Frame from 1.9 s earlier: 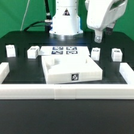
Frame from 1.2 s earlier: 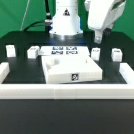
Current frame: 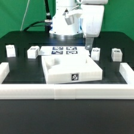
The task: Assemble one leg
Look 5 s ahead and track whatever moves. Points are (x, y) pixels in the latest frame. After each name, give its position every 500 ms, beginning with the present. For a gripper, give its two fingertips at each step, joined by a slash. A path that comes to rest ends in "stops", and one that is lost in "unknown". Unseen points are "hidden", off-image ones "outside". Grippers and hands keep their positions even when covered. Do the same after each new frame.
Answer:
white square tabletop: (71, 68) (71, 68) (71, 68) (71, 68) (70, 68) (69, 69) (67, 69) (76, 71) (91, 74) (100, 76) (100, 76)
gripper: (89, 49)/(87, 44) (82, 53)/(78, 48) (80, 54)/(76, 49) (74, 59)/(72, 53) (72, 63)/(71, 58) (72, 61)/(71, 60) (71, 60)/(71, 60) (85, 63)/(85, 62) (97, 67)/(97, 66) (101, 68)/(100, 67) (101, 69)/(99, 66)

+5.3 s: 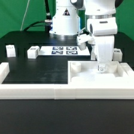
gripper: (102, 71)/(98, 64) (102, 71)/(98, 64) (107, 54)/(106, 49) (106, 53)/(108, 48) (103, 52)/(115, 48) (108, 51)/(126, 48) (108, 50)/(127, 48) (109, 47)/(127, 46) (107, 48)/(124, 47) (107, 53)/(124, 52) (107, 54)/(124, 54)

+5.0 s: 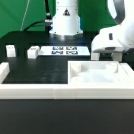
white table leg with tags: (117, 55) (117, 55) (117, 55) (119, 43) (121, 44) (121, 42) (120, 41) (115, 42) (115, 42) (118, 45) (120, 46)
gripper: (107, 54)/(124, 54) (112, 54)/(119, 54) (112, 52)/(120, 51) (114, 40)/(121, 40) (116, 43)/(124, 43) (115, 40)/(123, 39) (115, 41)/(123, 40) (109, 41)/(117, 40) (108, 40)/(116, 39) (112, 45)/(121, 44) (111, 46)/(120, 45)

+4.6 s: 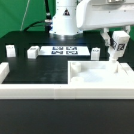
white table leg with tags: (119, 46) (121, 46) (123, 49) (125, 57) (125, 63) (124, 66) (124, 67) stops
gripper: (112, 46)/(121, 44) (111, 46)/(120, 45) (117, 48)/(127, 47) (119, 58)/(129, 57) (119, 61)/(128, 60) (118, 65)/(128, 64) (117, 67)/(128, 66) (111, 68)/(133, 65) (114, 58)/outside (114, 64)/outside (112, 64)/outside

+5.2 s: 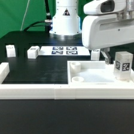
gripper: (112, 64)/(133, 59) (118, 62)/(128, 60) (117, 62)/(129, 61) (120, 62)/(130, 62) (119, 62)/(131, 62) (113, 64)/outside (115, 63)/outside (116, 62)/(130, 60) (118, 62)/(127, 61) (118, 62)/(130, 62) (118, 61)/(129, 63)

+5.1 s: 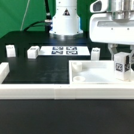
gripper: (119, 61)/(128, 63) (115, 61)/(132, 63) (110, 63)/outside (113, 63)/outside (118, 63)/(131, 62) (118, 63)/(129, 63) (117, 63)/(128, 64) (117, 62)/(125, 64) (116, 61)/(126, 65) (112, 61)/outside (114, 62)/outside

